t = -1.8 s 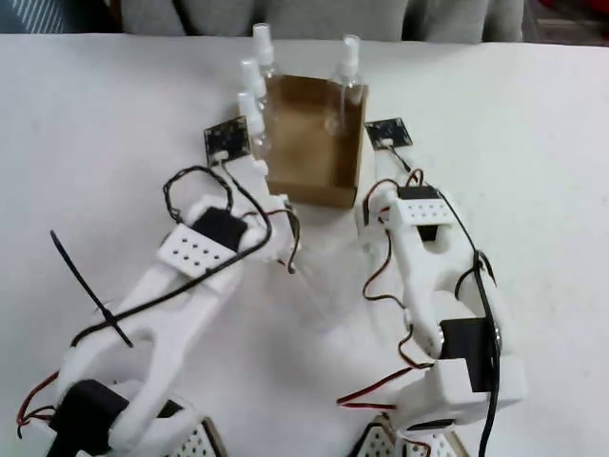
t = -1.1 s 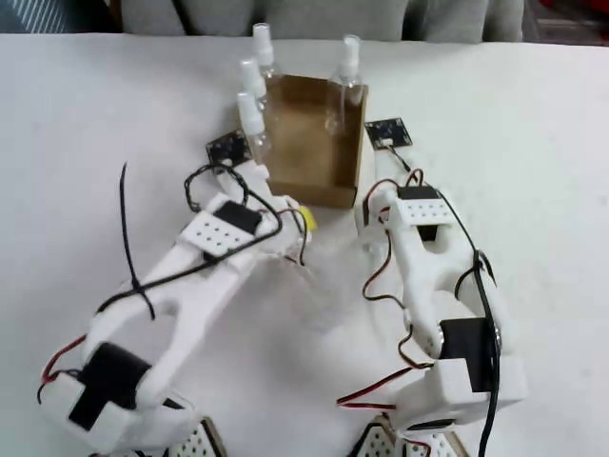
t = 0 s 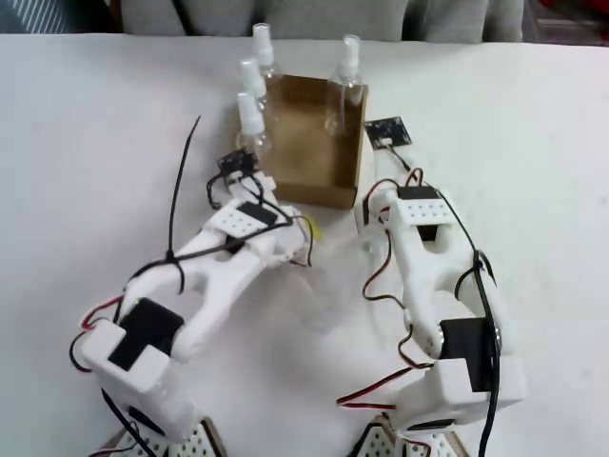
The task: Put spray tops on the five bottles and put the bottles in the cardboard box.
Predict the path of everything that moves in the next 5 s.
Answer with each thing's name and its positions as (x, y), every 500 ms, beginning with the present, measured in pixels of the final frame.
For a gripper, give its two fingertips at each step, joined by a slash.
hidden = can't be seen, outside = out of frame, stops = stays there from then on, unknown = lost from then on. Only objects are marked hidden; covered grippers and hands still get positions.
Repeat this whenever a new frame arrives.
clear plastic bottle: (306, 286) (301, 288) (269, 294) (266, 297) (264, 299) (264, 299) (254, 300) (257, 300) (257, 300) (246, 301) (232, 295)
left gripper: (280, 249)/(318, 235) (277, 251)/(308, 242) (260, 255)/(289, 257) (253, 262)/(300, 270) (248, 268)/(307, 281) (248, 270)/(294, 283) (244, 271)/(284, 287) (241, 273)/(290, 288) (241, 277)/(284, 292) (239, 274)/(279, 287) (226, 268)/(271, 276)

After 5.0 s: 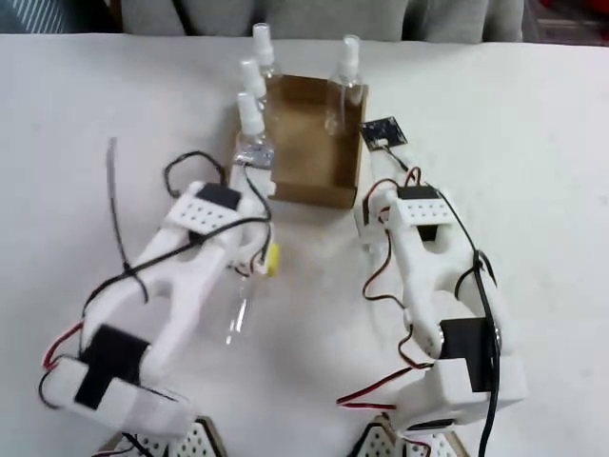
clear plastic bottle: (232, 295) (236, 296) (240, 297) (244, 298) (243, 297) (243, 297) (243, 297) (243, 297) (243, 297) (237, 294) (234, 282)
left gripper: (226, 268)/(271, 276) (227, 269)/(271, 278) (228, 270)/(271, 280) (228, 271)/(271, 281) (227, 271)/(272, 280) (226, 271)/(273, 278) (225, 271)/(274, 276) (225, 272)/(285, 282) (225, 272)/(285, 282) (226, 275)/(270, 284) (219, 261)/(269, 265)

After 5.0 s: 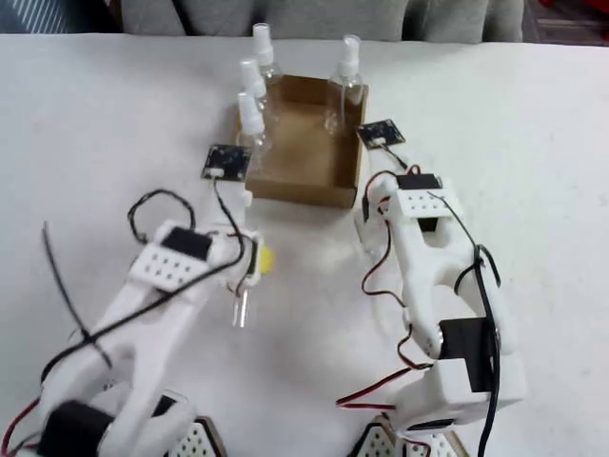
clear plastic bottle: (234, 282) (225, 249) (220, 241) (215, 236) (213, 236) (211, 234) (226, 231) (226, 231) (231, 233) stops
white spray top: (374, 251) (374, 251) (371, 249) (371, 249) hidden (286, 132) (242, 77) (213, 74) (224, 75) (234, 86) (241, 103)
left gripper: (219, 261)/(269, 265) (205, 228)/(255, 228) (205, 220)/(251, 220) (202, 216)/(250, 215) (200, 215)/(249, 215) (198, 211)/(246, 213) (209, 208)/(257, 212) (209, 208)/(257, 212) (214, 208)/(262, 215) stops
right gripper: (364, 249)/(391, 245) (365, 252)/(391, 248) (361, 253)/(383, 248) (366, 245)/(389, 240) (345, 206)/(370, 200) (269, 138)/(301, 128) (216, 81)/(258, 59) (187, 80)/(227, 55) (201, 78)/(238, 58) (211, 89)/(246, 73) (220, 105)/(252, 90)

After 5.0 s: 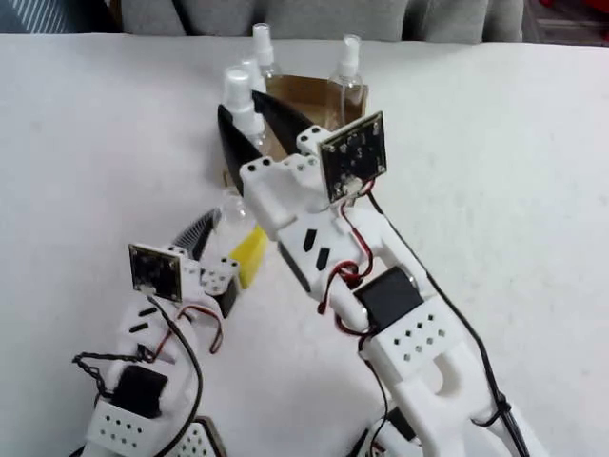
white spray top: (241, 103) (245, 82) (244, 104) (243, 126) (239, 145) (233, 161) (227, 176) (224, 183) stops
right gripper: (220, 105)/(252, 90) (225, 83)/(259, 70) (224, 107)/(257, 94) (224, 130)/(256, 119) (224, 152)/(262, 137) (224, 172)/(273, 148) (224, 192)/(284, 160) (232, 190)/(281, 164) (247, 173)/(269, 162) (246, 162)/(258, 158) (235, 154)/(246, 150)

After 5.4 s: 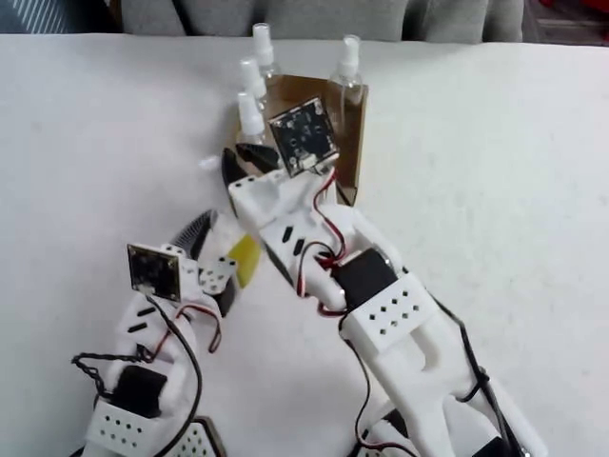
clear plastic bottle: (231, 235) (232, 235) (233, 235) (233, 235) (234, 234) (233, 233) (227, 223) (222, 189) (235, 136) (293, 107) (309, 114)
white spray top: (219, 181) (222, 183) (224, 185) (227, 187) (227, 187) (226, 186) (216, 180) (190, 158) (206, 67) (279, 41) (300, 54)
left gripper: (212, 209)/(259, 220) (213, 210)/(260, 220) (214, 210)/(262, 220) (215, 210)/(263, 219) (212, 209)/(265, 217) (213, 209)/(263, 217) (203, 200)/(257, 207) (178, 169)/(245, 171) (197, 95)/(264, 103) (265, 66)/(324, 77) (283, 79)/(336, 87)
right gripper: (226, 148)/(237, 145) (223, 149)/(234, 145) (220, 150)/(232, 146) (237, 158)/(250, 154) (334, 193)/(352, 189) (426, 260)/(441, 259) (422, 274)/(436, 273) stops

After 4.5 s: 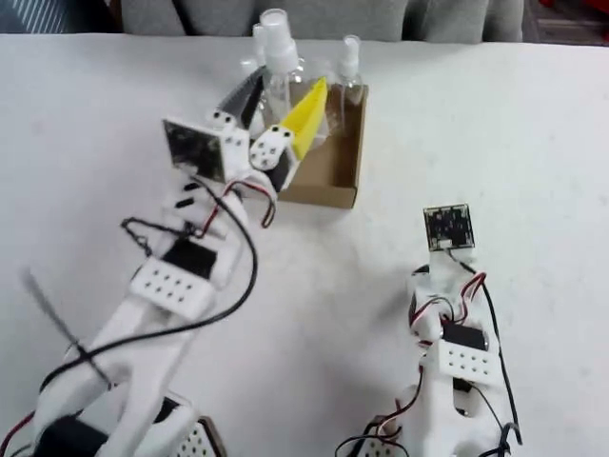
clear plastic bottle: (293, 107) (309, 114) (320, 122) (323, 128) (323, 129) (326, 137) (331, 145) (333, 145) (337, 151) stops
white spray top: (279, 41) (300, 54) (315, 70) (320, 84) (321, 85) (327, 94) (336, 104) (338, 105) (342, 113) (344, 112) (345, 109)
left gripper: (265, 66)/(324, 77) (283, 79)/(336, 87) (298, 91)/(345, 99) (304, 99)/(348, 110) (305, 101)/(348, 111) (311, 109)/(353, 121) (318, 118)/(357, 131) (320, 118)/(359, 131) (321, 123)/(373, 150) (321, 129)/(378, 159) (321, 135)/(378, 166)

